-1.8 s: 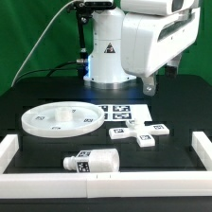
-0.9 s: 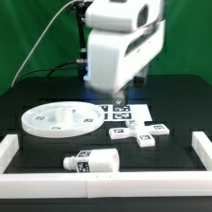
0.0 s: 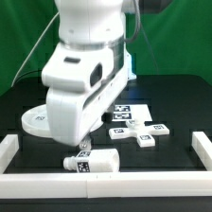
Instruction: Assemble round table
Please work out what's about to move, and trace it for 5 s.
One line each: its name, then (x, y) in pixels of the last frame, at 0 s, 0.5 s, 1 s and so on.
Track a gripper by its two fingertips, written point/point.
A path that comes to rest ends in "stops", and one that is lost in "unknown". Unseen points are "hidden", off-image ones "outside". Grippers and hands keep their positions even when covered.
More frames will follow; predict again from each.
white cylindrical table leg: (93, 161) (93, 161) (95, 161) (96, 159) (87, 159) stops
gripper: (89, 143)/(105, 122) (79, 162)/(96, 139) (80, 167)/(94, 146) (81, 160)/(89, 149) (56, 145)/(57, 144) (55, 141)/(55, 141) (53, 130)/(77, 123) (46, 134)/(83, 125) (47, 141)/(85, 133) (59, 145)/(96, 141) (59, 145)/(97, 143)

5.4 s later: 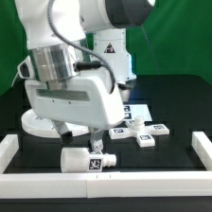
white cylindrical table leg: (87, 160) (87, 160) (81, 160) (58, 156) (44, 155) stops
gripper: (68, 143)/(93, 149) (69, 150)/(89, 158) (69, 162)/(86, 170) (64, 161)/(79, 166) (31, 159)/(49, 162) (31, 159)/(54, 163) (38, 137)/(68, 139) (83, 115)/(116, 114) (90, 114)/(123, 114) (120, 111)/(154, 111) (125, 118)/(156, 119)

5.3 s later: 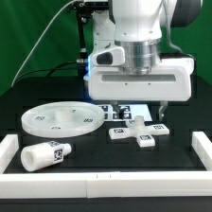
white cross-shaped table base: (139, 131) (140, 129) (140, 128) (155, 116) (163, 113) (167, 117) stops
gripper: (124, 119)/(155, 120) (120, 127)/(150, 128) (130, 127)/(140, 128) (152, 110)/(161, 111) (156, 109)/(166, 109) (162, 114)/(172, 114) (153, 109)/(174, 109) (114, 86)/(143, 84) (110, 87)/(139, 84) (76, 95)/(104, 91) (66, 97)/(93, 93)

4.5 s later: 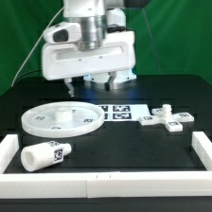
white round tabletop: (63, 120) (63, 120) (62, 120) (62, 120) (67, 119) (79, 115) (107, 108) (118, 114) (128, 126) (137, 140) (145, 152)
gripper: (76, 95)/(104, 91) (66, 97)/(93, 93) (44, 112)/(70, 108) (52, 117)/(78, 113) (57, 116)/(73, 114) (71, 112)/(88, 109) (96, 104)/(115, 102) (100, 105)/(119, 103) (113, 126)/(133, 123) (119, 131)/(140, 129) (134, 148)/(155, 146)

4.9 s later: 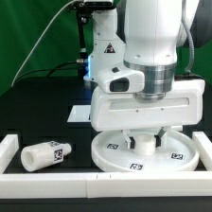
gripper: (134, 147)/(154, 145) (134, 148)/(155, 147) (134, 148)/(155, 147) (121, 137)/(156, 136) (114, 131)/(150, 129) (86, 119)/(126, 122) (72, 121)/(110, 126) (21, 124)/(51, 130) (17, 128)/(45, 135) (17, 134)/(45, 142) (20, 138)/(47, 149)

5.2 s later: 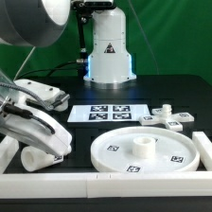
white cylindrical table leg: (45, 156) (45, 156) (45, 156) (45, 156) (53, 133) (69, 121) (105, 106) (128, 103) (147, 101) (142, 100) (143, 107)
gripper: (22, 138)/(49, 149) (22, 142)/(48, 153) (29, 154)/(56, 167) (33, 157)/(50, 165) (40, 139)/(57, 146) (57, 119)/(75, 124) (92, 107)/(113, 111) (111, 108)/(133, 110) (135, 94)/(156, 92) (130, 91)/(152, 91) (133, 100)/(155, 102)

